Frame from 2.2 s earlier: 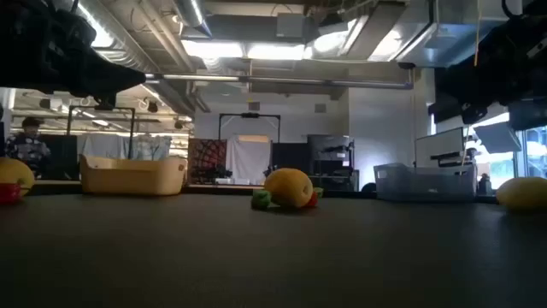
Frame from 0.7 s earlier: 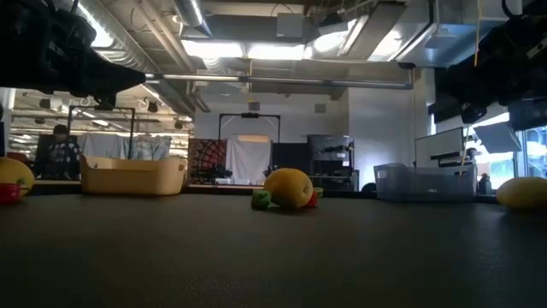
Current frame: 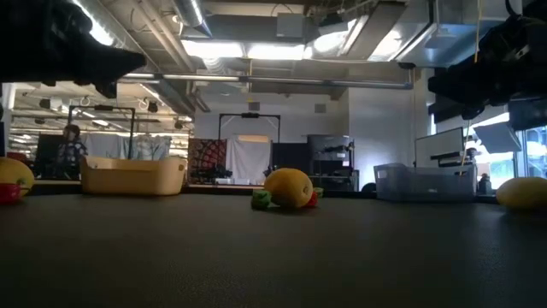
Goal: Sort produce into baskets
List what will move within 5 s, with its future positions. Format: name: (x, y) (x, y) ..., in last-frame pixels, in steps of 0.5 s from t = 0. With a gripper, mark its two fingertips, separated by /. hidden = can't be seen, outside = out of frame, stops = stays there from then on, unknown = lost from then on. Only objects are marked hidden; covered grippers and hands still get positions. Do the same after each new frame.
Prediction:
small green pepper: (261, 200) (261, 200) (261, 200) (261, 200) (261, 200) (261, 200) (261, 200) (261, 200) (259, 200) (253, 201) (248, 201)
left gripper: (146, 62)/(144, 57) (168, 46)/(167, 42) (201, 36)/(199, 32) (219, 53)/(217, 48) (230, 70)/(228, 66) (227, 84)/(225, 80) (241, 103)/(243, 91) (257, 126)/(261, 110) (264, 162)/(269, 151) (264, 178)/(267, 169) (263, 195)/(265, 187)
right gripper: (428, 87)/(429, 80) (426, 86)/(427, 79) (423, 84)/(422, 78) (423, 84)/(422, 78) (421, 90)/(420, 84) (421, 98)/(420, 92) (423, 81)/(425, 65) (420, 82)/(426, 56) (418, 89)/(422, 65) (418, 93)/(421, 70) (418, 98)/(420, 76)

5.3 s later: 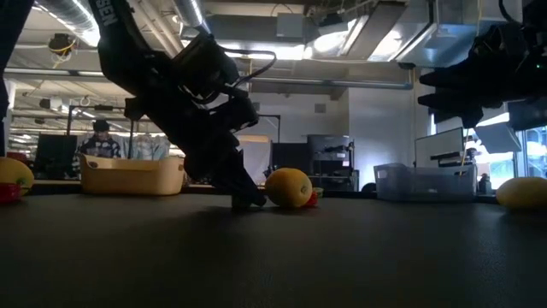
small green pepper: (244, 201) (229, 171) (214, 141) (198, 111) hidden hidden hidden hidden hidden hidden hidden
left gripper: (263, 204)/(264, 198) (246, 175)/(241, 171) (229, 146)/(218, 145) (212, 117)/(195, 118) (199, 125)/(184, 125) (186, 133)/(172, 132) (174, 141)/(161, 139) (198, 124)/(193, 119) (223, 108)/(225, 99) (232, 101)/(238, 92) (232, 101)/(238, 92)
right gripper: (418, 100)/(419, 80) (418, 101)/(418, 81) (418, 102)/(417, 82) (418, 104)/(416, 84) (419, 107)/(416, 88) (419, 110)/(416, 92) (420, 113)/(416, 96) (416, 106)/(414, 87) (413, 99)/(412, 77) (393, 100)/(390, 80) (361, 105)/(354, 91)

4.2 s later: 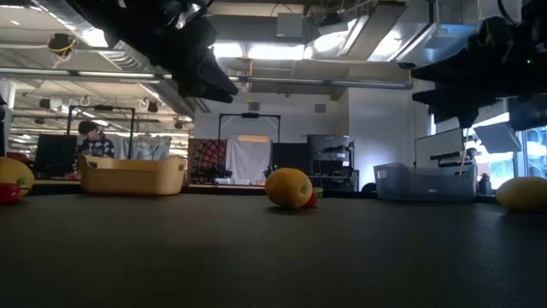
yellow lemon: (288, 187) (288, 187) (288, 187) (288, 187) (288, 187) (287, 187) (285, 187) (284, 187) (293, 161) (328, 128) (369, 117)
right gripper: (412, 97)/(411, 74) (380, 102)/(376, 84) (349, 107)/(340, 95) (322, 132)/(316, 124) (295, 158)/(291, 152) (278, 177)/(277, 173) (276, 188)/(279, 182) (277, 189)/(279, 182) (286, 162)/(290, 157) (322, 131)/(327, 125) (362, 120)/(369, 114)

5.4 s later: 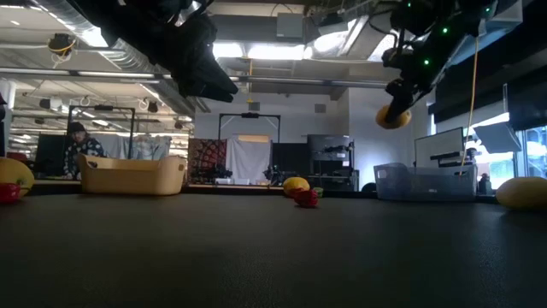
yellow lemon: (393, 116) (408, 126) (410, 144) (406, 167) (407, 181) (407, 184) stops
left gripper: (232, 101)/(238, 90) (232, 101)/(238, 90) (232, 101)/(238, 90) (232, 101)/(238, 90) (232, 101)/(238, 90) (232, 101)/(238, 90) (224, 98)/(230, 88) (195, 104)/(195, 99) (156, 127)/(144, 126) (136, 139)/(123, 138) (140, 138)/(128, 136)
right gripper: (385, 121)/(396, 115) (397, 130)/(413, 125) (396, 147)/(414, 144) (391, 170)/(410, 167) (393, 184)/(412, 181) (392, 185)/(413, 182) (389, 165)/(412, 163) (382, 123)/(402, 125) (370, 97)/(386, 105) stops

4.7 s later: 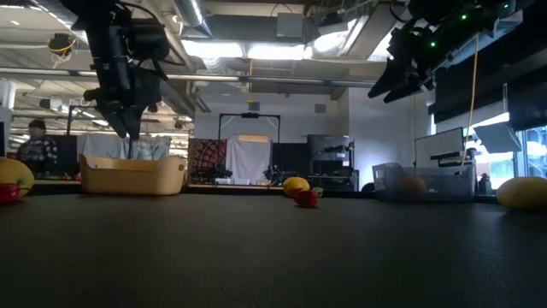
small red pepper: (306, 198) (306, 198) (306, 198) (306, 198) (306, 198) (306, 198) (306, 198) (306, 198) (306, 198) (303, 198) (297, 172)
left gripper: (136, 139)/(123, 138) (143, 138)/(131, 136) (150, 135)/(147, 132) (152, 131)/(161, 126) (151, 128)/(158, 121) (153, 126)/(160, 117) (156, 124)/(162, 114) (160, 121)/(166, 110) (163, 120)/(170, 108) (174, 114)/(180, 102) (192, 111)/(197, 98)
right gripper: (368, 97)/(384, 103) (372, 101)/(388, 105) (373, 103)/(390, 107) (372, 102)/(389, 107) (365, 107)/(378, 110) (349, 123)/(355, 120) (332, 138)/(332, 130) (317, 173)/(315, 165) (305, 195)/(306, 190) (303, 198)/(304, 194) (299, 172)/(299, 168)

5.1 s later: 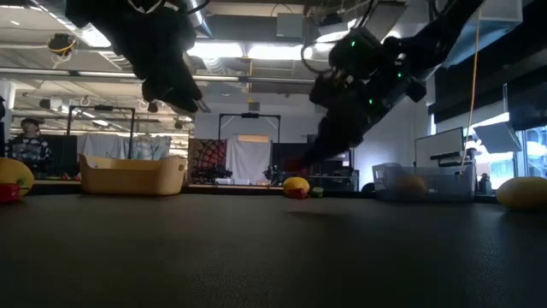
small red pepper: (296, 166) (260, 104) (259, 101) (259, 99) (258, 99) (258, 99) (251, 90) (190, 57) (62, 12) hidden hidden
left gripper: (196, 111)/(201, 98) (220, 97)/(225, 80) (241, 101)/(246, 84) (254, 104)/(259, 87) (255, 104)/(259, 90) (257, 104)/(259, 93) (252, 94)/(254, 83) (188, 64)/(190, 47) (67, 15)/(53, 10) outside outside
right gripper: (298, 166)/(298, 162) (264, 107)/(264, 101) (263, 104)/(263, 98) (262, 102)/(262, 96) (262, 103)/(262, 95) (262, 103)/(262, 95) (278, 92)/(277, 79) (296, 112)/(294, 103) (297, 115)/(296, 107) stops

